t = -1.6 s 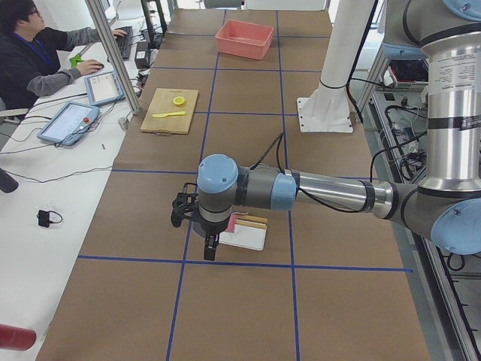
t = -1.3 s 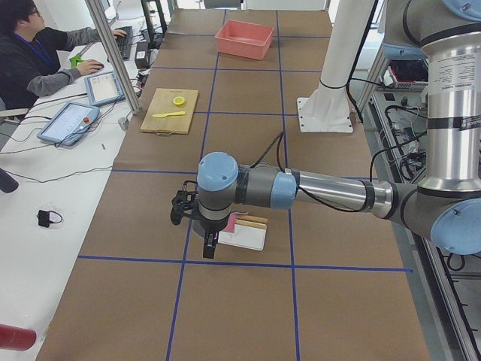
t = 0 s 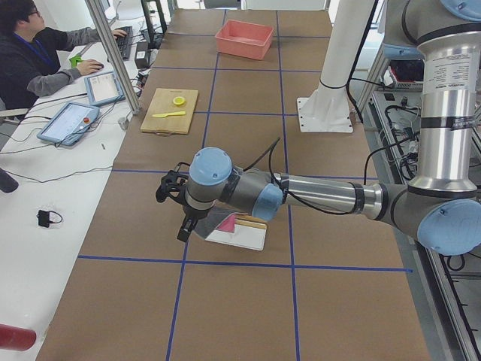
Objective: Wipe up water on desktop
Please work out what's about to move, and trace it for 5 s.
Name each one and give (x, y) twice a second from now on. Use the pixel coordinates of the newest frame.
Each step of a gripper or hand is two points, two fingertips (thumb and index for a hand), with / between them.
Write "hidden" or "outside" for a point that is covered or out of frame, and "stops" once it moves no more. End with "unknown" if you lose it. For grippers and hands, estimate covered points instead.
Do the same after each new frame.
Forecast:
grey and pink cloth: (214, 223) (214, 223) (214, 223) (214, 223) (214, 223) (214, 223) (214, 222) (213, 219) (211, 208) (208, 193) (201, 163)
hand on the right: (118, 37)/(127, 33) (118, 37)/(127, 33) (118, 37)/(127, 33) (118, 37)/(127, 33) (117, 36)/(126, 33) (114, 38)/(122, 35) (107, 43)/(114, 40) (101, 47)/(107, 45) stops
robot's left gripper: (185, 236)/(198, 211) (194, 228)/(203, 204) (198, 226)/(204, 203) (199, 224)/(205, 206) (200, 222)/(204, 209) (201, 223)/(205, 213) (202, 219)/(203, 215) (202, 216)/(203, 215) (202, 204)/(202, 203) (193, 176)/(193, 176) (189, 146)/(189, 145)
robot's right gripper: (241, 4)/outside (241, 4)/outside (241, 5)/outside (241, 5)/outside (241, 5)/outside (241, 5)/outside (241, 5)/outside (241, 5)/outside (240, 4)/outside (237, 4)/outside (232, 17)/(229, 11)

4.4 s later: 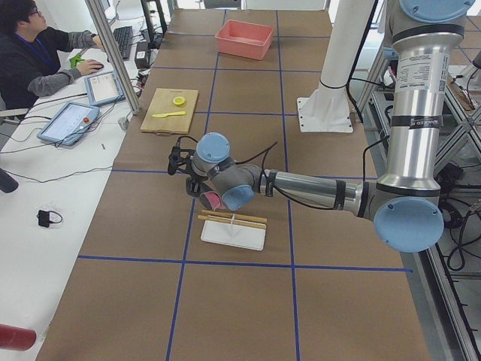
grey and pink cloth: (209, 198) (202, 168) hidden hidden hidden hidden hidden hidden hidden hidden hidden
robot's left gripper: (194, 181)/(194, 180) (189, 151)/(189, 150) (191, 118)/(191, 117) (195, 93)/(195, 92) (197, 75)/(196, 75) (199, 61)/(199, 61) (207, 56)/(207, 56) (216, 52)/(215, 51) (219, 49)/(219, 49) stops
robot's right gripper: (238, 4)/outside (233, 14)/(230, 8) (229, 34)/(223, 29) (227, 55)/(221, 48) (231, 65)/(224, 57) (235, 74)/(228, 65) (234, 77)/(228, 68) (231, 77)/(228, 70) (230, 75)/(228, 72) stops

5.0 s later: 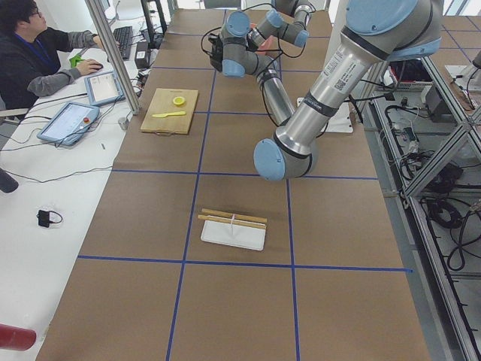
grey and pink cloth: hidden hidden (225, 108) (219, 111) (216, 114) stops
robot's left gripper: (220, 50)/(220, 49) (218, 55)/(217, 54) (212, 65)/(209, 62) (215, 75)/(199, 64) (216, 82)/(200, 68) (202, 97)/(189, 78) (181, 135)/(177, 111) (169, 200)/(178, 175) (173, 233)/(186, 208) (176, 238)/(188, 213) (176, 238)/(187, 213)
robot's right gripper: (228, 73)/(228, 73) (228, 73)/(228, 73) (229, 72)/(229, 72) (229, 72)/(229, 72) (231, 77)/(231, 77) (230, 80)/(227, 72) (227, 82)/(224, 70) (221, 89)/(219, 78) (217, 101)/(217, 91) (223, 109)/(226, 101) (227, 111)/(228, 106)

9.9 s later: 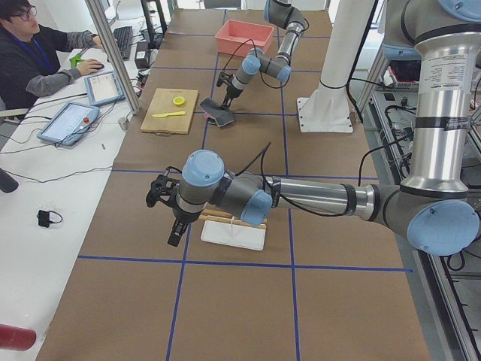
grey and pink cloth: (217, 113) (224, 104) (230, 96) (231, 87) (226, 79) (222, 74) (224, 85) (226, 97) (227, 97) (226, 85) (225, 80)
hand on the left: (95, 62)/(104, 65) (89, 60)/(97, 63) (82, 58)/(90, 61) stops
hand on the right: (101, 47)/(107, 45) (82, 39)/(86, 36) (63, 31)/(64, 26) (50, 25)/(49, 19) (45, 20)/(41, 13) (41, 16)/(35, 7) (43, 15)/(38, 6) (46, 14)/(41, 5) (47, 12)/(42, 5) (45, 10)/(40, 3) (44, 8)/(38, 2)
robot's left gripper: (174, 241)/(186, 215) (175, 243)/(186, 218) (188, 256)/(195, 229) (202, 267)/(207, 239) stops
robot's right gripper: (223, 111)/(224, 109) (224, 105)/(224, 105) (231, 88)/(231, 88) (230, 78)/(230, 78) (222, 67)/(222, 66) (224, 68)/(224, 68) (227, 96)/(227, 96) (227, 109)/(227, 109) (225, 92)/(225, 92) (226, 69)/(226, 68) (223, 78)/(223, 78)

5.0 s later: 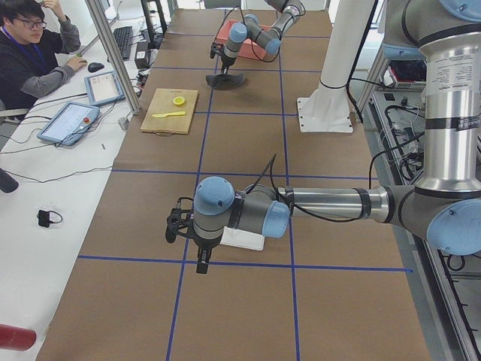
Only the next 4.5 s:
grey and pink cloth: (225, 80) (222, 84) (220, 87) (218, 85) (220, 51) (233, 23) (245, 27) (250, 41) stops
hand on the right: (44, 8)/(38, 2) (43, 9)/(37, 3) (43, 11)/(35, 4) (42, 13)/(34, 4) (41, 11)/(33, 3) (39, 9)/(32, 1) (37, 8)/(30, 1) (37, 10)/(30, 3) (37, 15)/(32, 8) (37, 20)/(34, 12)
robot's right gripper: (223, 78)/(223, 78) (222, 101)/(222, 100) (221, 100)/(221, 100) (220, 74)/(220, 74) (221, 38)/(221, 38) (235, 12)/(234, 12) (246, 1)/(245, 0) (243, 4)/outside stops

